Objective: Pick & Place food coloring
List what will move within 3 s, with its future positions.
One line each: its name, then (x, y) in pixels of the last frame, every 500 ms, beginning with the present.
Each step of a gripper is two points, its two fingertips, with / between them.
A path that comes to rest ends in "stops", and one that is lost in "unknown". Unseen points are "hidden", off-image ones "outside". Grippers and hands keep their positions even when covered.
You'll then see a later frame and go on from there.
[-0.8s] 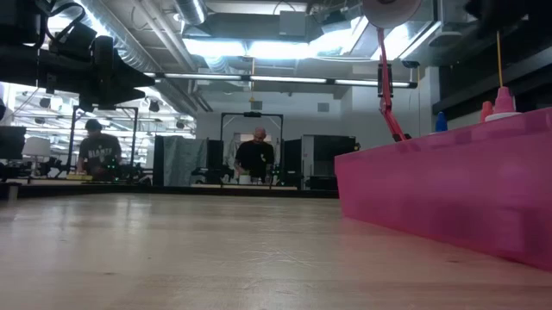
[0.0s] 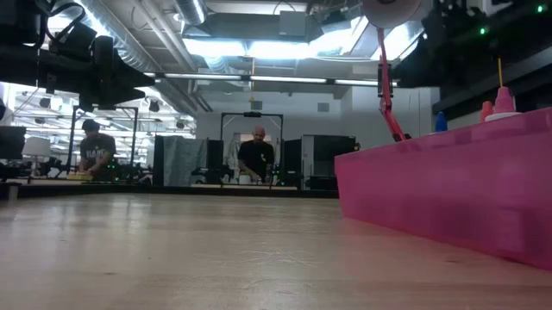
robot's right gripper: (390, 73)/(399, 82) (404, 93)/(413, 99) (416, 101)/(426, 107) (423, 107)/(434, 112) (429, 98)/(440, 104) stops

